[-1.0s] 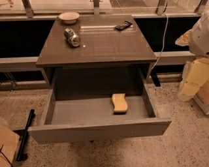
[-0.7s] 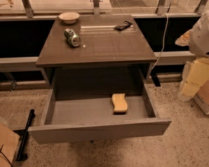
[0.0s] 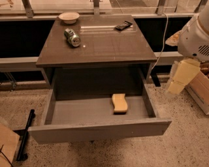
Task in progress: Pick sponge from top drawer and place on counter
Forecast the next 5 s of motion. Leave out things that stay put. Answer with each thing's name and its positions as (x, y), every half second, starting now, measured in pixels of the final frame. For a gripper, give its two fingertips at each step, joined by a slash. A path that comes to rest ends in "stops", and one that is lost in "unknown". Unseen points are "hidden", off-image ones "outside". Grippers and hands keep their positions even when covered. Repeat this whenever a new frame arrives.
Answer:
robot gripper: (169, 95)/(166, 42) (150, 93)/(151, 44) (140, 94)/(144, 47) (132, 98)/(138, 54) (123, 103)/(130, 66) (119, 108)/(125, 74) (117, 110)/(123, 76) (110, 113)/(117, 82) (107, 114)/(117, 87) (109, 113)/(118, 90) (110, 112)/(120, 93)

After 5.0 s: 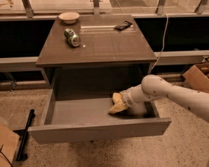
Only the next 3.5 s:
yellow sponge: (120, 102) (122, 92) (123, 82) (124, 70) (125, 53) (123, 42) (118, 46) (117, 48)
robot gripper: (110, 112)/(120, 93) (113, 101)/(120, 83) (115, 89)/(121, 74) (117, 76)/(122, 61) (117, 58)/(122, 44) (115, 47)/(121, 34) (110, 50)/(116, 40) (109, 53)/(115, 41)

